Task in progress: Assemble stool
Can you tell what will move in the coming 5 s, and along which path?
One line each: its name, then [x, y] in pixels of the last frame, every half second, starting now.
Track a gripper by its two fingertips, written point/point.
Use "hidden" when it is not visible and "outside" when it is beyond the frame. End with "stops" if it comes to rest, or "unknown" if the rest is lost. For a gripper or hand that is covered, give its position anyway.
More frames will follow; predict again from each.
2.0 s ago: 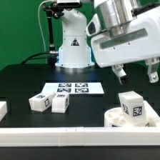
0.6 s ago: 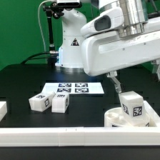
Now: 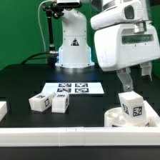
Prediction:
white tagged stool leg: [133, 109] [133, 109] [133, 109] [133, 109] [133, 109] [133, 109] [133, 109] [134, 109] [135, 108] [137, 108] [139, 108]
gripper: [132, 90]/[145, 84] [139, 92]/[137, 89] [147, 94]/[132, 92] [149, 98]/[132, 95] [144, 101]/[132, 98] [142, 100]/[133, 98] [139, 101]/[136, 98] [136, 101]/[141, 98] [135, 101]/[145, 98] [135, 101]/[149, 98] [131, 101]/[148, 98]

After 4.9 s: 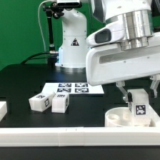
white tagged stool leg: [139, 108] [139, 108] [139, 107] [141, 108] [142, 108] [143, 109] stops
gripper: [132, 101]/[149, 98] [130, 101]/[147, 99] [129, 99]/[145, 98] [130, 98]/[143, 98] [132, 97]/[139, 99] [137, 97]/[140, 100] [139, 92]/[151, 96] [135, 94]/[157, 94] [131, 96]/outside [129, 98]/outside [134, 98]/[159, 90]

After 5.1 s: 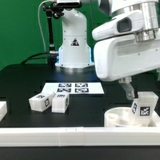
white tagged stool leg: [143, 109] [143, 109] [142, 110] [138, 110] [136, 110] [136, 110] [136, 110] [136, 110] [135, 110] [134, 111] [133, 111]
round white stool seat: [127, 120] [127, 120] [126, 120] [123, 121] [122, 121] [122, 121] [122, 121] [122, 120] [122, 120] [122, 120] [123, 121]
gripper: [136, 98]/[158, 90] [136, 98]/[151, 91] [143, 98]/[146, 92] [150, 96]/[139, 92] [148, 91]/[138, 88] [143, 93]/[134, 90] [135, 103]/[128, 97] [134, 102]/[130, 99] [133, 102]/[130, 99] [128, 102]/[132, 99] [124, 102]/[134, 99]

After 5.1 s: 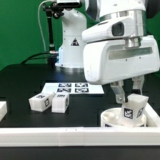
white tagged stool leg: [133, 111] [135, 111] [133, 112] [127, 111] [121, 111] [118, 110] stops
round white stool seat: [124, 121] [128, 121] stops
gripper: [124, 102]/[134, 98] [124, 102]/[138, 98] [123, 101]/[140, 99] [118, 101]/[135, 99] [114, 100]/[130, 99] [109, 100]/[132, 98] [84, 83]/[113, 80] [85, 84]/[115, 81] [83, 90]/[115, 88] [74, 91]/[107, 89] [38, 98]/[69, 96]

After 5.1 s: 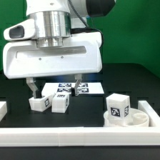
white tagged stool leg: [61, 102] [61, 102] [61, 102] [61, 102] [61, 102] [61, 102] [61, 102] [61, 102] [61, 102] [61, 102] [63, 96]
gripper: [40, 98]/[70, 96] [44, 97]/[73, 94] [43, 95]/[69, 92] [44, 97]/[69, 98] [45, 98]/[69, 101] [45, 99]/[69, 100] [48, 99]/[72, 100] [50, 104]/[74, 104] [48, 107]/[71, 107] [51, 107]/[67, 107] [53, 106]/[66, 106]

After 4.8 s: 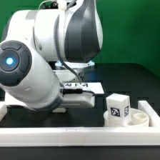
white tagged stool leg: [61, 102] [66, 87] [72, 80] [80, 82] [88, 83] [97, 82] [106, 82] [120, 84] [141, 87] [149, 90] [150, 93]
gripper: [53, 107]/[65, 107] [56, 91]/[69, 91] [65, 82]/[78, 82] [69, 86]/[83, 86] [78, 88]/[93, 88] [92, 84]/[108, 84] [101, 75]/[116, 74] [117, 76]/[134, 75] [132, 78]/[148, 76] [144, 82]/outside [145, 84]/outside

